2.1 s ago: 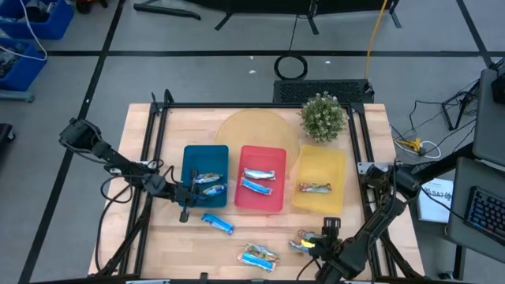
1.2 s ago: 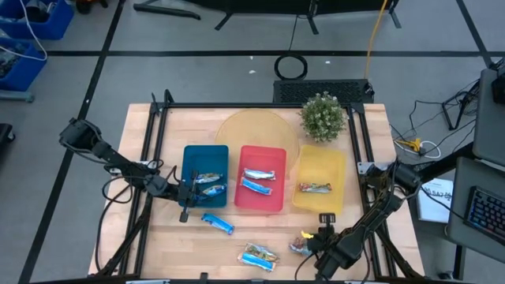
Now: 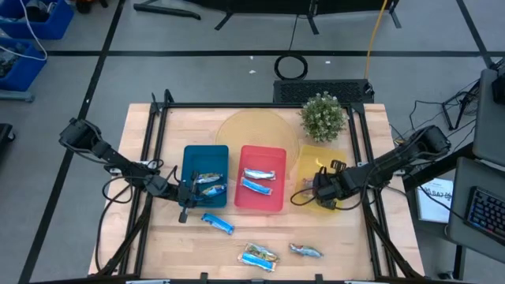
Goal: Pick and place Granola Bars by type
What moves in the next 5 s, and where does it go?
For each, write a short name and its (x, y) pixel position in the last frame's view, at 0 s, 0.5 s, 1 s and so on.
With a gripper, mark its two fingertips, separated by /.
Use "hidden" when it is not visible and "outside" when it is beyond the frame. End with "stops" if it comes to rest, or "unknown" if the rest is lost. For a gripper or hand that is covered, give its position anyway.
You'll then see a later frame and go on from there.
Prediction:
blue and brown granola bar: (257, 261) (257, 261) (257, 261) (257, 261) (257, 261) (255, 262) (247, 253) (256, 199) (259, 189) (258, 196) (258, 205)
robot's left gripper: (214, 202)/(213, 204) (215, 202)/(214, 205) (231, 233)/(231, 233) (246, 258)/(243, 268) (253, 255)/(249, 271) (249, 254)/(246, 265) (244, 256)/(243, 258) (253, 184)/(253, 185) (254, 188)/(254, 190) (252, 180)/(252, 191) (227, 206)/(227, 207)
robot's right gripper: (325, 184)/(325, 182) (318, 180)/(321, 171) (305, 160)/(306, 159) (301, 166)/(301, 166) (301, 167)/(301, 167) (299, 171)/(299, 171) (299, 171)/(299, 171) (299, 171)/(299, 171) (299, 172)/(299, 172) (297, 177)/(297, 177) (298, 178)/(298, 178)

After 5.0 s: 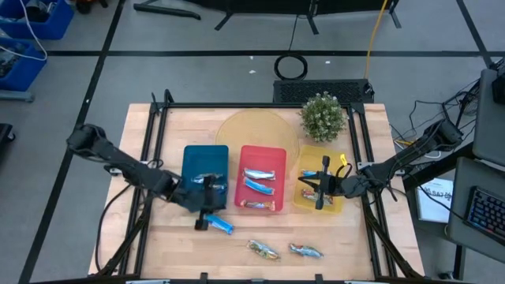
bright blue granola bar: (218, 223) (218, 223) (218, 223) (218, 225) (220, 230) (216, 213) (209, 193) stops
silver and green granola bar: (207, 178) (207, 178) (207, 178) (206, 182) (204, 194) hidden hidden hidden (206, 200) stops
blue patterned granola bar: (211, 192) (211, 192) (211, 192) (211, 195) (208, 204) hidden hidden hidden (207, 207) stops
robot's left gripper: (227, 206)/(227, 207) (220, 223)/(219, 228) (223, 220)/(219, 234) (227, 218)/(223, 229) (227, 232)/(226, 235) (230, 225)/(229, 226) (215, 191)/(215, 192) (219, 187)/(218, 196) (211, 183)/(211, 183) (212, 179)/(212, 179) (213, 179)/(213, 180)
robot's right gripper: (298, 178)/(298, 178) (298, 178)/(298, 178) (298, 178)/(298, 178) (298, 178)/(298, 178) (298, 178)/(298, 178) (298, 178)/(298, 178) (298, 178)/(298, 178) (297, 180)/(297, 180) (298, 181)/(298, 181) (296, 176)/(296, 176) (300, 231)/(300, 230)

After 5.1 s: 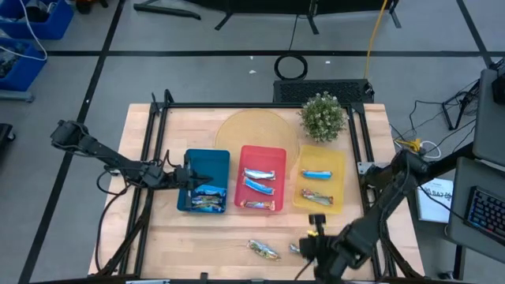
blue and silver granola bar: (305, 250) (305, 250) (305, 250) (305, 251) (312, 233) (319, 183) stops
robot's left gripper: (213, 179)/(213, 180) (213, 181)/(213, 181) (212, 185)/(212, 188) (211, 188)/(211, 190) (211, 188)/(211, 190) (211, 188)/(211, 190) (211, 188)/(211, 191) (211, 188)/(211, 191) (211, 188)/(211, 191) (211, 187)/(211, 190) (222, 188)/(222, 191)
robot's right gripper: (303, 242)/(303, 241) (306, 257)/(307, 241) (309, 255)/(311, 240) (310, 253)/(311, 247) (316, 243)/(316, 241) (327, 185)/(327, 183) (320, 183)/(320, 182) (319, 184)/(320, 181) (309, 186)/(309, 182) (318, 196)/(318, 196) (321, 186)/(321, 186)

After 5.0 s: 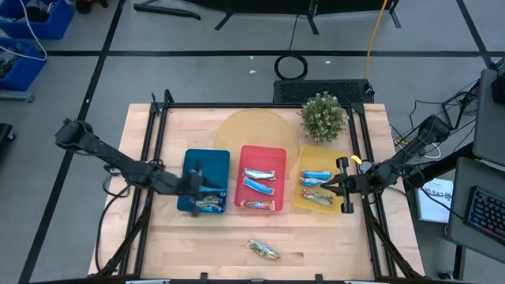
gold and blue granola bar: (264, 250) (264, 250) hidden hidden hidden hidden hidden (261, 192) stops
robot's left gripper: (222, 188)/(222, 191) (252, 221)/(250, 226) (267, 242)/(259, 257) (263, 245)/(257, 256) (261, 247)/(260, 248) (260, 194)/(260, 195) (251, 187)/(251, 188) (257, 181)/(255, 190) (232, 184)/(232, 184) (210, 178)/(210, 178) (206, 177)/(206, 177)
robot's right gripper: (321, 186)/(321, 186) (319, 184)/(319, 184) (319, 185)/(319, 185) (319, 185)/(319, 185) (318, 185)/(318, 185) (318, 185)/(318, 185) (318, 185)/(318, 185) (318, 186)/(318, 186) (318, 186)/(318, 186) (319, 182)/(319, 182) (318, 173)/(318, 173)

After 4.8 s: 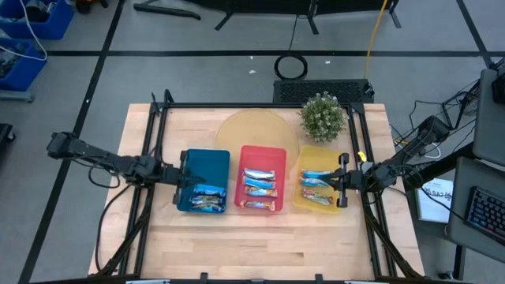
robot's left gripper: (207, 181)/(207, 181) (207, 170)/(207, 170) (206, 167)/(206, 167) (205, 160)/(205, 160) (207, 166)/(207, 166) (203, 166)/(203, 166) (196, 167)/(196, 167) stops
robot's right gripper: (319, 177)/(319, 177) (318, 167)/(318, 167) (320, 167)/(320, 167) (317, 158)/(317, 158) stops

